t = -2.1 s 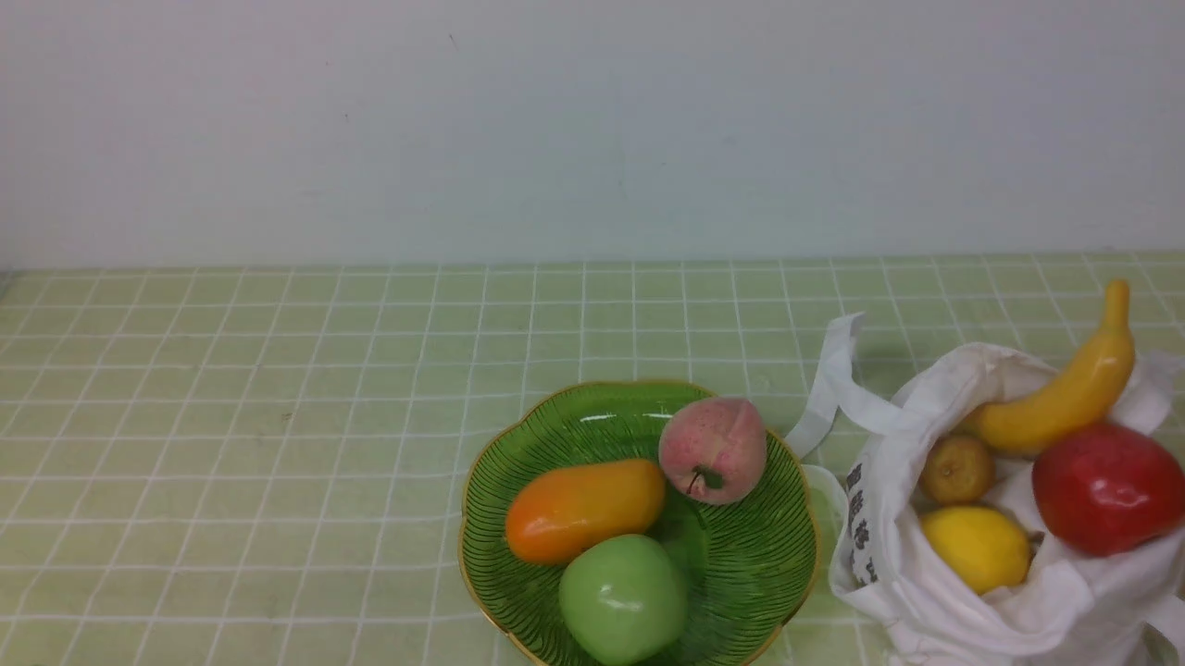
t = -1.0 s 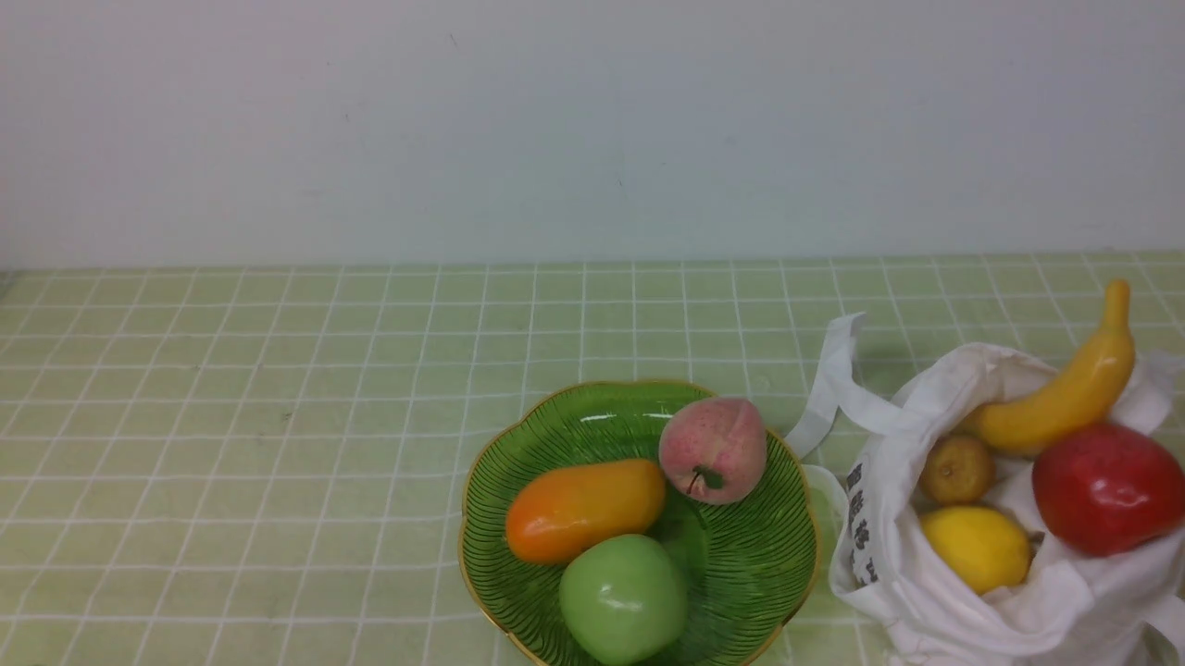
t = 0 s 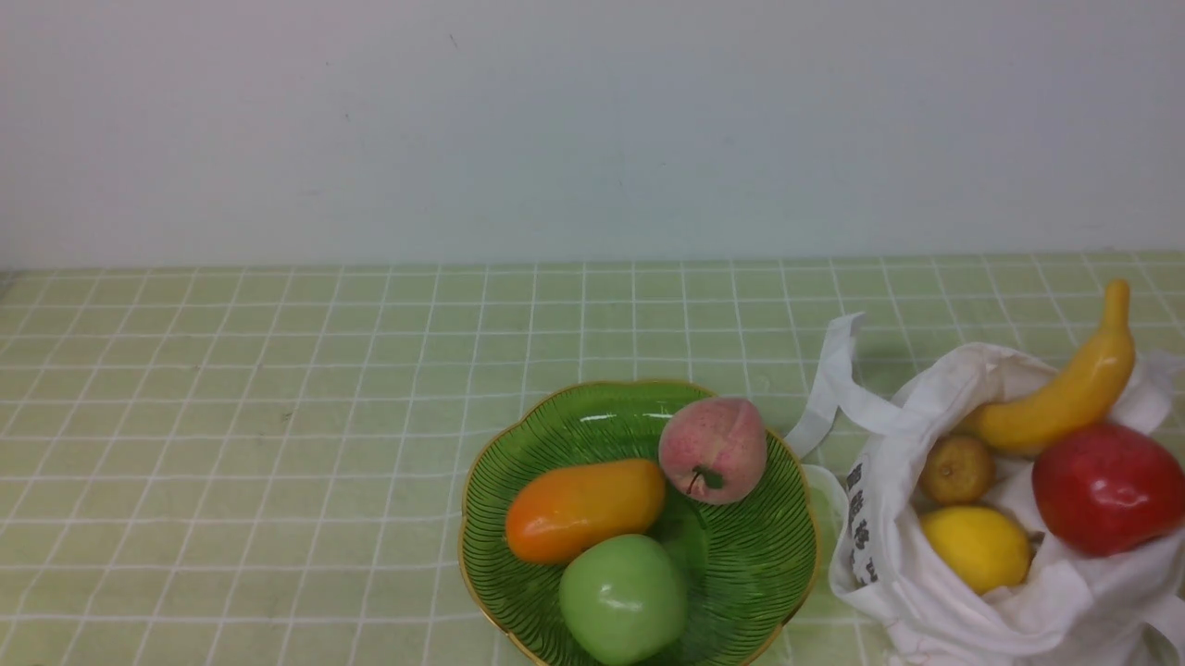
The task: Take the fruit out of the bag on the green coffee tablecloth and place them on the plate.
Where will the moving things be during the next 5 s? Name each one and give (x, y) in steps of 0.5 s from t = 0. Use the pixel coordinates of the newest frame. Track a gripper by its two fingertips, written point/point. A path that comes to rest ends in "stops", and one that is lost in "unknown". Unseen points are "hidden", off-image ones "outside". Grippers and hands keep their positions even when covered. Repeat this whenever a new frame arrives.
yellow banana: (1063, 405) (1063, 405) (1063, 405) (1063, 405) (1067, 386) (1074, 353) (966, 384) (854, 421) (729, 480) (664, 517) (689, 518)
orange mango: (583, 509) (583, 509) (583, 509) (583, 509) (583, 509) (583, 509) (583, 509) (578, 509) (551, 510) stops
robot's right gripper: outside outside (1161, 334)/outside (1062, 344)/(1161, 352) (1072, 346)/(1118, 349) (1089, 263)/(1136, 266) (1110, 239)/(1157, 245) (855, 324)/(882, 314) (757, 386)/(794, 366) (723, 401)/(790, 353) (1013, 334)/(1039, 316)

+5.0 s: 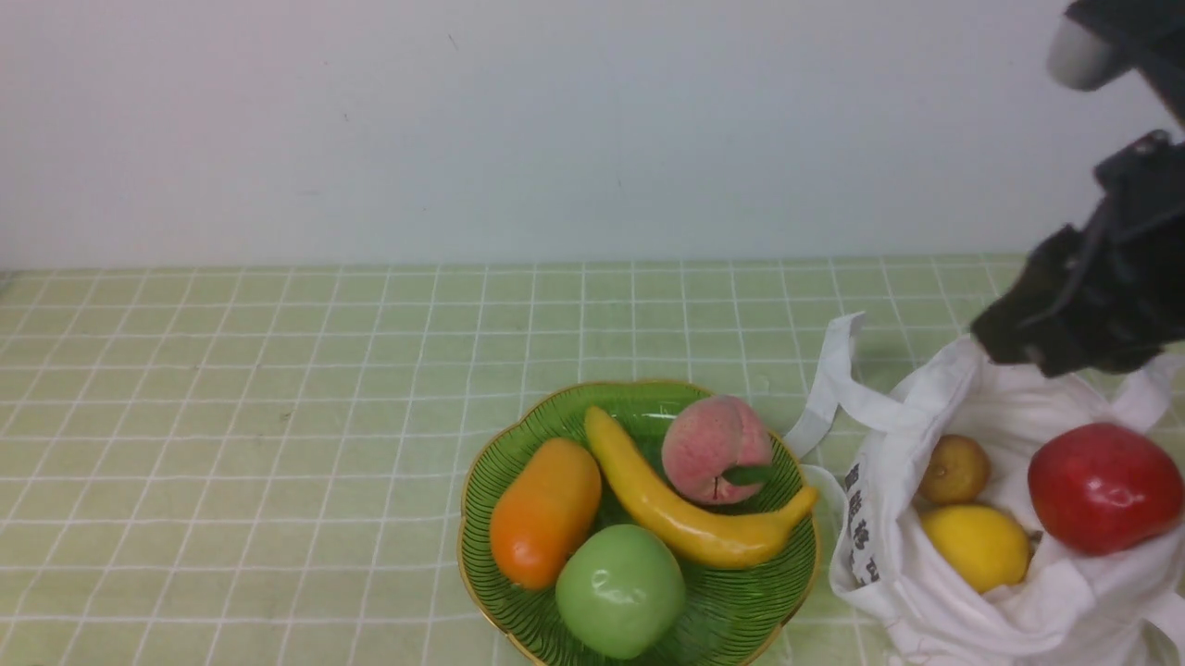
robot's right gripper: (1013, 334)/(1039, 316) outside outside outside outside outside outside outside outside stops

